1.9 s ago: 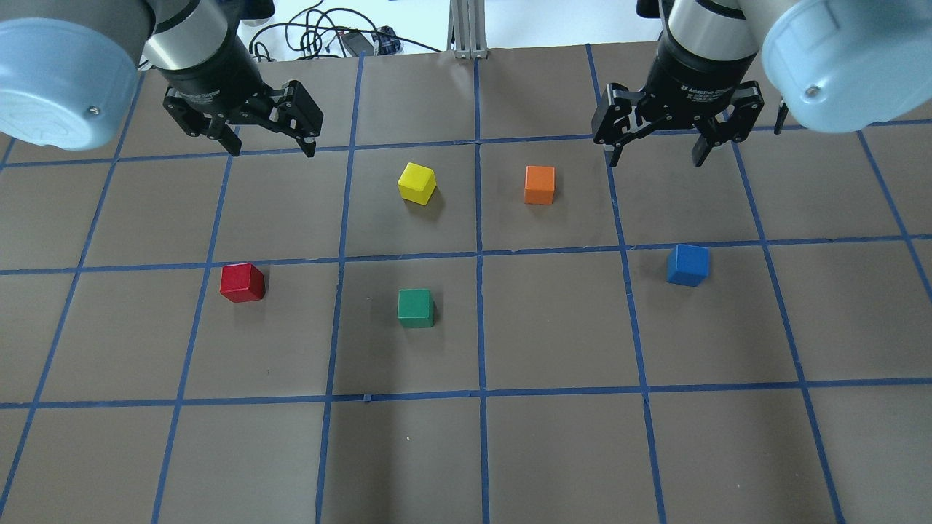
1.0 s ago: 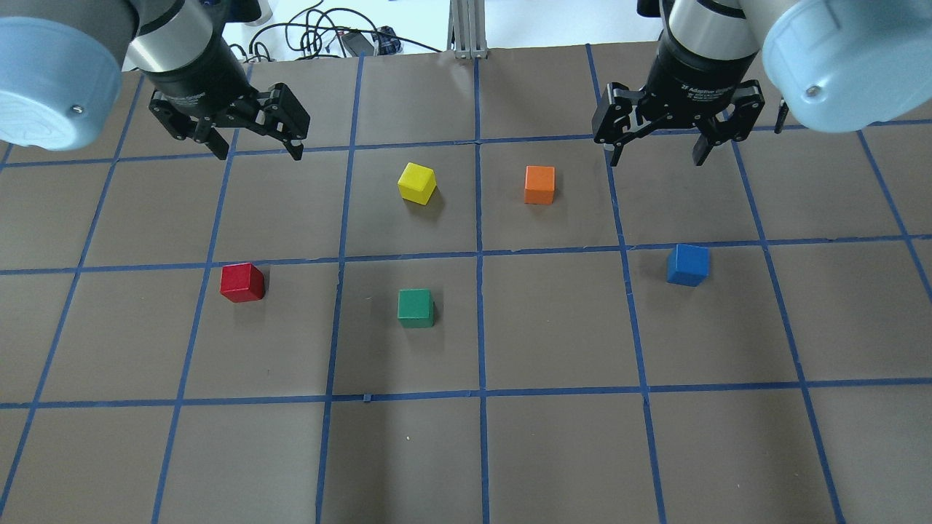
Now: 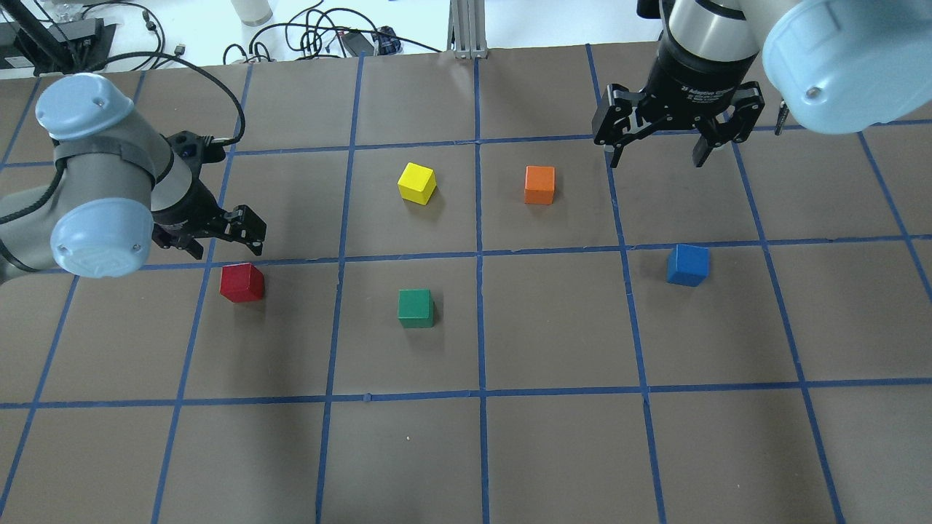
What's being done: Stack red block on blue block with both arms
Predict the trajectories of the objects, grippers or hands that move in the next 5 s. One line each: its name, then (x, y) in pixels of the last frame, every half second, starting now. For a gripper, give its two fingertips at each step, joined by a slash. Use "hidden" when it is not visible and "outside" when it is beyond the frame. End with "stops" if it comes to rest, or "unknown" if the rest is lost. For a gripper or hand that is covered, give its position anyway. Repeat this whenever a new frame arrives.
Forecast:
red block: (242, 282) (242, 282) (238, 276) (235, 269) (317, 262) (399, 256) (480, 249) (516, 278) (526, 288) stops
robot's left gripper: (202, 253)/(257, 249) (204, 280)/(256, 277) (215, 287)/(260, 284) (219, 271)/(249, 270) (256, 212)/(288, 211) (380, 212)/(414, 211) (462, 250)/(495, 249) (501, 282)/(532, 280) (508, 292)/(539, 290) (482, 279)/(536, 274) (403, 228)/(460, 219)

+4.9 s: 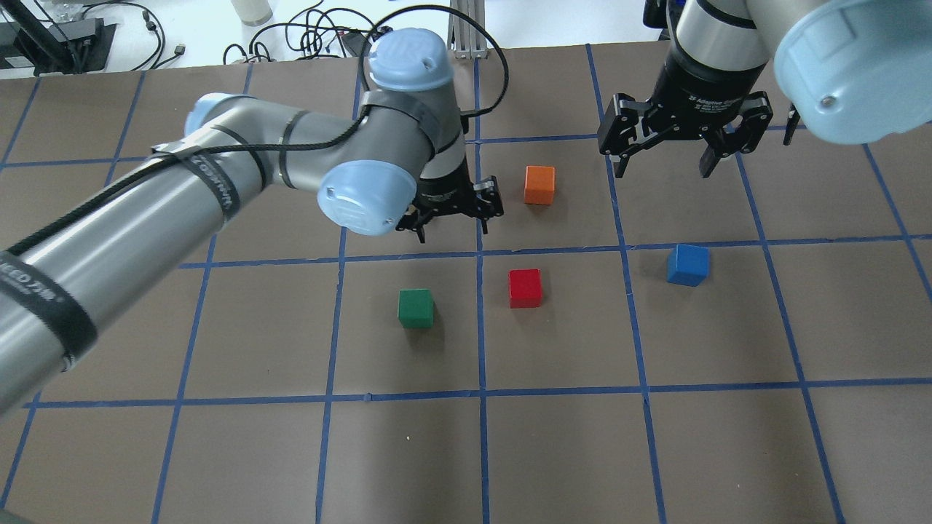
red block: (526, 288) (526, 288) (526, 288) (526, 288) (526, 288) (526, 288) (526, 288) (526, 288) (539, 270) (619, 248) (694, 234)
robot's left gripper: (425, 238)/(481, 230) (302, 194)/(367, 189) (222, 183)/(296, 178) (230, 193)/(303, 185) (233, 196)/(305, 187) (230, 196)/(303, 188) (232, 200)/(304, 192) (232, 202)/(304, 194) (231, 202)/(303, 195) (233, 199)/(305, 192) (236, 185)/(306, 181)
robot's right gripper: (621, 171)/(699, 171) (619, 181)/(696, 181) (594, 212)/(665, 216) (544, 233)/(606, 239) (508, 248)/(564, 255) (491, 264)/(543, 271) (502, 286)/(554, 290) (505, 296)/(554, 298) (519, 275)/(551, 276) (595, 238)/(630, 239) (673, 239)/(709, 238)

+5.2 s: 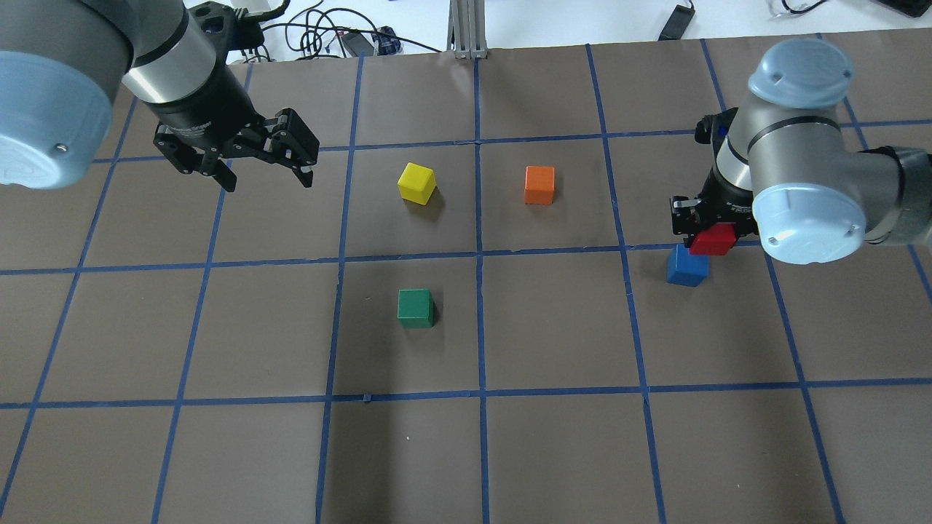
red block: (712, 237) (708, 240) (705, 249) stops
robot's left gripper: (236, 185)/(307, 181) (237, 185)/(307, 181) (237, 185)/(307, 181) (237, 185)/(307, 181) (237, 185)/(307, 180) (237, 185)/(307, 180) (237, 185)/(307, 180) (236, 184)/(306, 179) (236, 182)/(306, 178) (228, 174)/(300, 170) (206, 149)/(281, 149)
robot's right gripper: (687, 240)/(723, 241) (686, 240)/(721, 245) (683, 251)/(717, 256) (682, 255)/(716, 260) (682, 257)/(715, 261) (681, 253)/(714, 258) (677, 251)/(720, 258) (693, 228)/(757, 235) (660, 203)/(733, 203) (643, 172)/(722, 169) (637, 170)/(715, 169)

